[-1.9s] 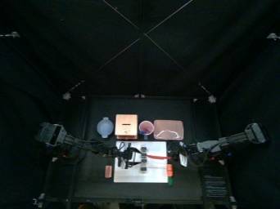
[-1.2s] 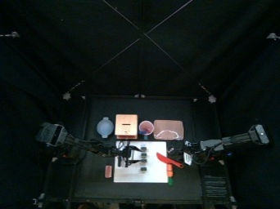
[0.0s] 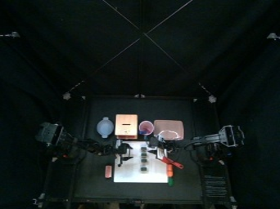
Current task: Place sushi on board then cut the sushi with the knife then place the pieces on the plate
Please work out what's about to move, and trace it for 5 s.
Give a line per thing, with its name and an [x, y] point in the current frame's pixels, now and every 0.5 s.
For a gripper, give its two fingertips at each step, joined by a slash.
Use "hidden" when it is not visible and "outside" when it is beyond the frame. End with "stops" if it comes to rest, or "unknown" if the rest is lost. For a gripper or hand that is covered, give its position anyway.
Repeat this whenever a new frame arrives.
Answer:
dark green sushi piece: [143, 150] [143, 150] [143, 150] [144, 148] [156, 144] [159, 130] stops
dark green sushi piece: [144, 155] [144, 155] [144, 155] [144, 155] [144, 155] [144, 155] [144, 155] [144, 155] [144, 155] [145, 154] [149, 150]
right gripper: [147, 144]/[147, 151] [144, 145]/[144, 152] [142, 147]/[143, 152] [143, 146]/[143, 151] [154, 141]/[154, 146] [159, 127]/[157, 132] [158, 126]/[156, 134] [151, 138]/[150, 146] [145, 149]/[145, 156] [144, 151]/[144, 157] [147, 147]/[147, 152]

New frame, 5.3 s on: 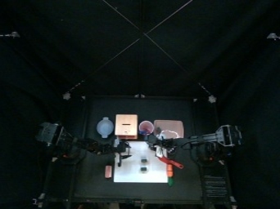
dark green sushi piece: [151, 147] [165, 133] [168, 132] hidden [168, 132] [168, 132] [168, 132] hidden hidden [168, 132] [168, 132]
dark green sushi piece: [144, 161] [144, 161] [144, 161] [144, 161] [144, 161] [144, 161] [145, 159] [155, 148] [169, 136] [175, 132] [174, 134]
right gripper: [150, 145]/[150, 150] [164, 130]/[163, 135] [167, 128]/[165, 135] [157, 136]/[156, 144] [147, 153]/[147, 160] [142, 157]/[143, 164] [143, 157]/[144, 162] [153, 145]/[153, 150] [167, 133]/[166, 138] [176, 127]/[174, 133] [168, 135]/[167, 142]

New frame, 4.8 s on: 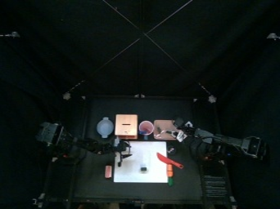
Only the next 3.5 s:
dark green sushi piece: [143, 169] [143, 169] [143, 169] [143, 169] [144, 168] [156, 143] [168, 127] [171, 125]
right gripper: [175, 126]/[173, 133] [157, 149]/[157, 156] [146, 161]/[147, 168] [142, 165]/[143, 173] [142, 166]/[143, 170] [154, 141]/[154, 145] [168, 124]/[165, 129] [171, 122]/[168, 127]

